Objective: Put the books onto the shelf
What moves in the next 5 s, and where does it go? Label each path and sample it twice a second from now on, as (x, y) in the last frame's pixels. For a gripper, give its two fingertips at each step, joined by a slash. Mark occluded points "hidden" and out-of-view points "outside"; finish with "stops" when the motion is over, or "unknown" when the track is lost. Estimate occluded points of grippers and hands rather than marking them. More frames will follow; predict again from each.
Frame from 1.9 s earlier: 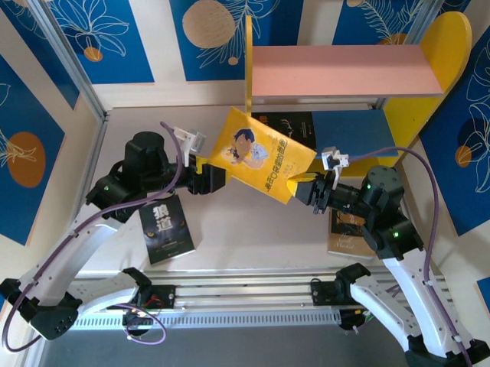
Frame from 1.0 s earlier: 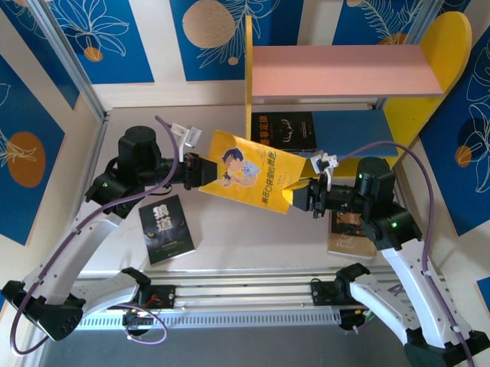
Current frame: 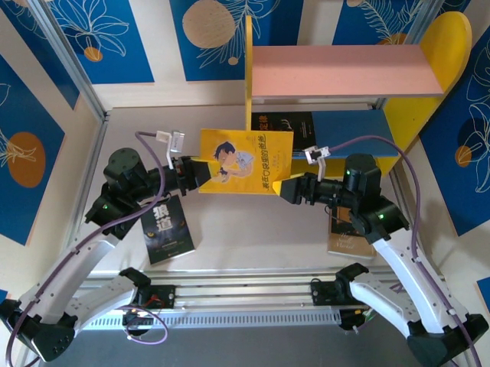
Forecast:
yellow cartoon book: (246, 162) (250, 151) (280, 103) (297, 80) (299, 77) stops
robot's left gripper: (218, 163)/(219, 164) (220, 155)/(223, 157) (213, 160)/(219, 163) (211, 165)/(217, 168) (207, 167)/(214, 170) (207, 168)/(214, 170) stops
robot's right gripper: (274, 184)/(281, 180) (280, 173)/(281, 172) (310, 128)/(312, 127) (336, 100)/(337, 100) (334, 99)/(335, 100) (326, 96)/(328, 97) (324, 90)/(330, 92) (323, 84)/(334, 88) (328, 85)/(333, 87) (334, 85)/(338, 86) (329, 88)/(333, 90)

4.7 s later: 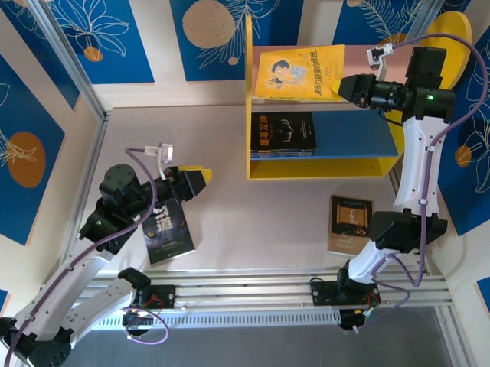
yellow cartoon book: (299, 73) (297, 75) (296, 77) (296, 77) (296, 78) (295, 79) (293, 79) (289, 72) stops
robot's left gripper: (204, 169)/(211, 172) (204, 169)/(211, 172) (202, 170)/(209, 173) (201, 170)/(209, 173) (201, 170)/(208, 174) (200, 170)/(208, 174) (200, 170)/(208, 174) (200, 171)/(208, 174) (200, 171)/(208, 174) (210, 145)/(219, 148) (224, 119)/(235, 120)
robot's right gripper: (332, 87)/(335, 88) (327, 87)/(332, 88) (323, 85)/(334, 88) (322, 86)/(336, 89) (323, 87)/(339, 89) (323, 87)/(340, 88) (321, 85)/(336, 88) (315, 80)/(330, 83) (314, 81)/(331, 83) (314, 78)/(334, 76) (310, 74)/(328, 71)

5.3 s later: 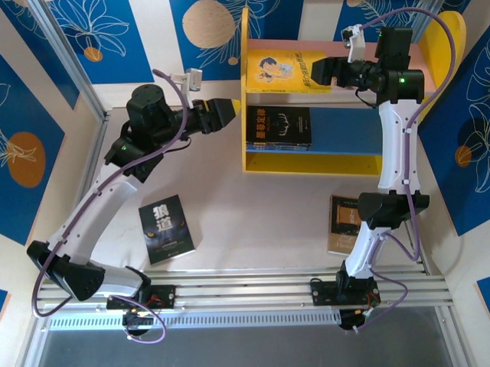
robot's left gripper: (230, 105)/(240, 105) (244, 94)/(254, 93) (247, 98)/(258, 98) (251, 97)/(263, 96) (253, 89)/(266, 88) (253, 87)/(266, 86) (252, 86)/(266, 85) (253, 84)/(267, 83) (252, 84)/(267, 83) (251, 83)/(266, 83) (247, 83)/(263, 83)

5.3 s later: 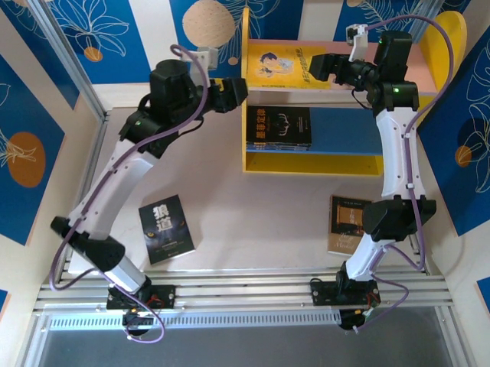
robot's left gripper: (229, 82)/(246, 83) (201, 146)/(217, 145) (202, 159)/(216, 157) (199, 157)/(213, 155) (198, 156)/(213, 153) (198, 156)/(212, 154) (197, 156)/(212, 154) (197, 156)/(212, 154) (178, 171)/(196, 168) (157, 218)/(177, 211) (168, 231)/(187, 225)
robot's right gripper: (310, 61)/(329, 61) (312, 86)/(333, 86) (281, 111)/(302, 105) (269, 106)/(290, 101) (266, 97)/(287, 92) (265, 94)/(286, 90) (265, 94)/(286, 89) (264, 94)/(285, 89) (268, 116)/(289, 109) (248, 186)/(266, 181) (241, 195)/(259, 191)

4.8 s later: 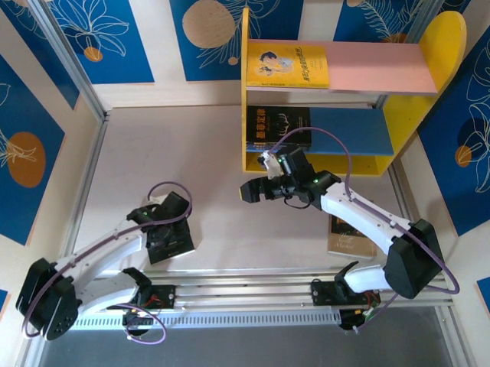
dark wolf-cover book: (166, 229) (183, 224) (210, 215) (215, 216) (217, 216) (217, 216) (216, 217) (214, 218) (215, 218) (210, 218) (207, 218)
robot's left gripper: (161, 231)/(180, 225) (177, 229)/(195, 223) (219, 215)/(235, 213) (212, 209)/(229, 207) (182, 229)/(200, 224) (188, 230)/(205, 225) stops
robot's right gripper: (242, 193)/(259, 188) (242, 196)/(260, 192) (252, 191)/(271, 189) (255, 192)/(274, 190) (244, 204)/(262, 201) (233, 211)/(249, 208) (227, 221)/(241, 216) (226, 221)/(240, 217) (224, 221)/(237, 217) (227, 218)/(232, 217) (226, 217)/(229, 217)

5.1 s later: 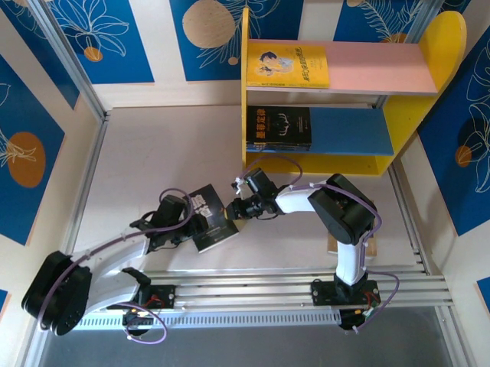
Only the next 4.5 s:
dark wolf-cover book: (207, 218) (209, 214) (211, 211) (209, 211) (207, 210) (200, 181) (195, 153) (203, 140) (215, 138) (220, 139)
robot's left gripper: (190, 232)/(205, 225) (190, 226)/(204, 219) (196, 221)/(204, 217) (196, 219)/(201, 217) (195, 218)/(198, 217) (195, 199)/(198, 198) (186, 163)/(189, 162) (203, 159)/(205, 158) (215, 156)/(217, 155) (218, 159)/(220, 158)
robot's right gripper: (226, 217)/(229, 217) (225, 217)/(229, 216) (225, 217)/(229, 217) (222, 216)/(231, 215) (237, 214)/(247, 214) (244, 204)/(256, 205) (243, 183)/(255, 186) (232, 171)/(242, 178) (230, 164)/(238, 172) (241, 163)/(241, 165)

